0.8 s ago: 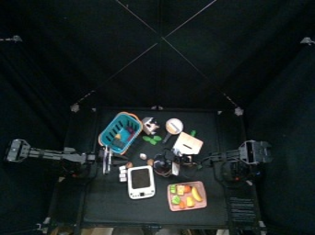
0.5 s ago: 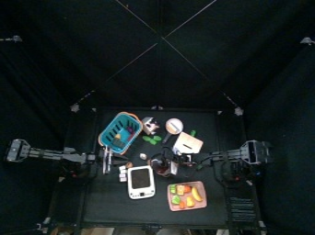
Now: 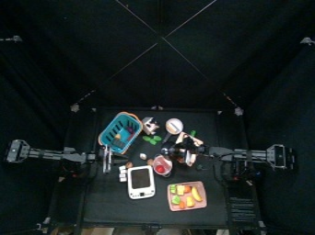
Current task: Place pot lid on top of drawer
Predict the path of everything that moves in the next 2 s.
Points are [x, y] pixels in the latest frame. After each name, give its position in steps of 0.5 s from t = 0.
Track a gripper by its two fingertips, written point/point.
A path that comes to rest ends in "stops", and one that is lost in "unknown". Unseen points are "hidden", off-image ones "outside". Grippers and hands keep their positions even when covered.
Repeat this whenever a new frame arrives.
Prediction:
transparent pot lid with black knob: [170, 150] [185, 146] stops
right gripper: [169, 148]/[168, 152] [184, 143]/[183, 147] [186, 145]/[185, 148] stops

